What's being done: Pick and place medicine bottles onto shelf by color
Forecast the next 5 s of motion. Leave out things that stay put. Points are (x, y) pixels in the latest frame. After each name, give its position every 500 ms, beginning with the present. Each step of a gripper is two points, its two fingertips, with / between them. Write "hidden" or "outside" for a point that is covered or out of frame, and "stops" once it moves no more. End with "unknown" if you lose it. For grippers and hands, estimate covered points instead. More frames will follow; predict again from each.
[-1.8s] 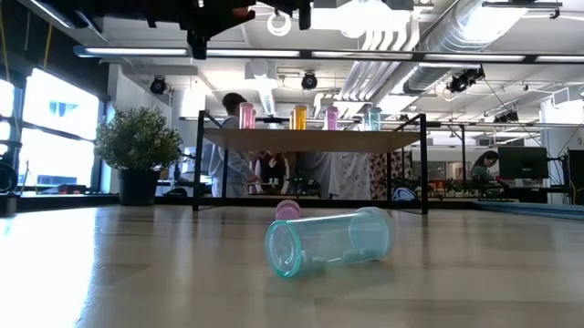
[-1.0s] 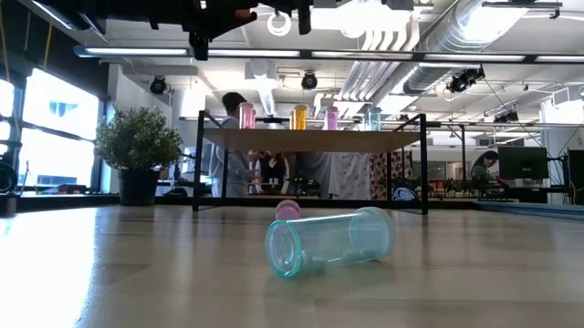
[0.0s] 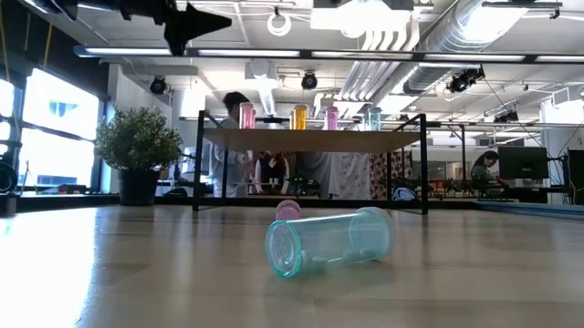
pink medicine bottle: hidden (298, 20) (265, 63) (251, 90) (247, 102) (246, 108) stops
robot's left gripper: (232, 21)/outside (208, 21)/outside (203, 25)/(209, 9) (203, 25)/(209, 11) stops
robot's right gripper: outside (295, 7)/(300, 13) (261, 52)/(267, 57) (248, 77)/(254, 81) (242, 89)/(248, 93) (239, 103)/(245, 106) (242, 105)/(248, 108) (241, 105)/(248, 108) (240, 105)/(250, 110) (233, 99)/(244, 104) (232, 71)/(242, 76)

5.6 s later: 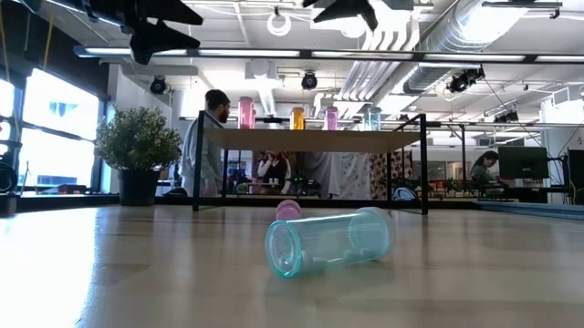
purple medicine bottle: (288, 212) (288, 212) (288, 212) (288, 212) (288, 212) (288, 212) (288, 212) (281, 149) (293, 63) (355, 57) (416, 51)
robot's left gripper: (201, 44)/(203, 24) (178, 87)/(183, 67) (176, 88)/(183, 68) (176, 88)/(181, 66) (175, 87)/(178, 64) (175, 87)/(177, 65) (175, 86)/(176, 64) (175, 85)/(174, 63) (177, 78)/(175, 54) (180, 76)/(178, 53) (182, 78)/(182, 58)
robot's right gripper: (302, 9)/(311, 22) (314, 38)/(330, 55) (304, 111)/(325, 126) (278, 165)/(304, 177) (276, 201)/(303, 211) (275, 211)/(301, 221) (281, 217)/(300, 224) (274, 186)/(290, 193) (291, 54)/(301, 61) outside (410, 38)/(419, 42)

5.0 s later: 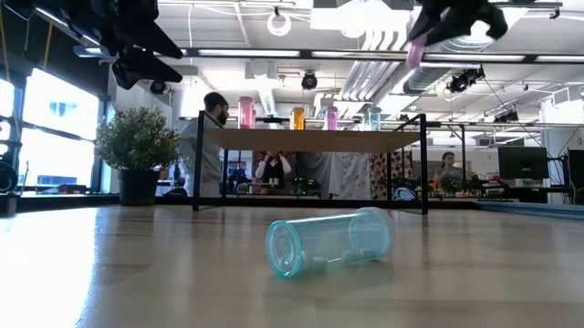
purple medicine bottle: (416, 51) (380, 76) (340, 93) (332, 108) (333, 113) stops
robot's left gripper: (182, 78)/(182, 58) (183, 79)/(183, 63) (183, 80)/(185, 68) (183, 80)/(186, 70) (183, 80)/(186, 70) (183, 80)/(186, 70) (183, 80)/(186, 70) (183, 79)/(184, 63) stops
robot's right gripper: (410, 38)/(419, 42) (375, 60)/(382, 65) (333, 78)/(340, 79) (326, 96)/(333, 96) (325, 104)/(332, 104) (327, 104)/(337, 104) (326, 84)/(336, 86) (345, 6)/(352, 21) outside outside outside

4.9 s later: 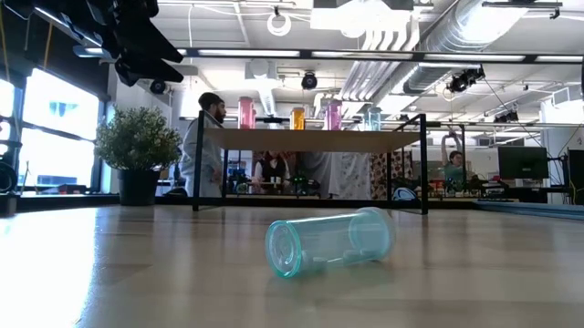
orange medicine bottle: hidden hidden hidden hidden hidden hidden hidden (557, 128) (422, 85) (298, 36) (242, 10)
robot's left gripper: (183, 78)/(182, 61) (183, 78)/(181, 61) (183, 78)/(181, 61) (181, 77)/(179, 56) (181, 77)/(179, 55) (181, 77)/(179, 56) (181, 77)/(179, 56) (181, 77)/(179, 56) (183, 75)/(177, 58) (184, 67)/(169, 58) (182, 26)/(154, 17)
robot's right gripper: outside outside outside outside outside outside outside outside (374, 65)/(385, 77) (269, 32)/(280, 48) (236, 17)/(242, 29)

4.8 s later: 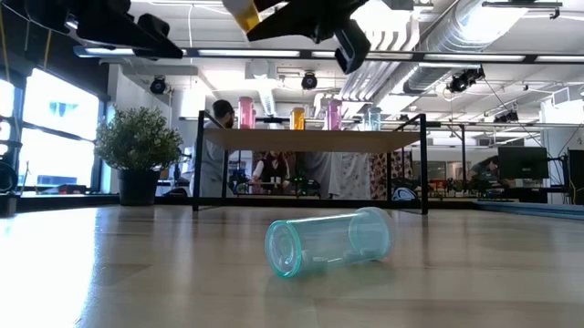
orange medicine bottle: (242, 10) hidden hidden hidden hidden hidden hidden hidden hidden (235, 18) (285, 48)
robot's left gripper: (181, 54)/(157, 46) outside outside outside outside outside outside outside outside (241, 9)/(246, 1) (285, 40)/(294, 34)
robot's right gripper: (241, 19)/(248, 32) outside/(228, 1) outside outside outside outside outside/(231, 14) (236, 22)/(242, 45) (270, 11)/(278, 32) outside outside

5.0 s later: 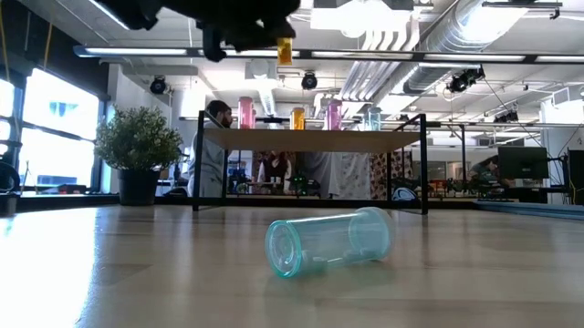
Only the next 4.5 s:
orange medicine bottle: (285, 48) (295, 82) (300, 97) (297, 106) (296, 113) stops
robot's left gripper: (285, 40)/(294, 34) (295, 72)/(306, 69) (293, 90)/(304, 88) (292, 102)/(301, 100) (294, 112)/(303, 110) (295, 112)/(306, 111) (292, 114)/(309, 112) (290, 113)/(311, 110) (289, 105)/(311, 101) (293, 93)/(314, 88)

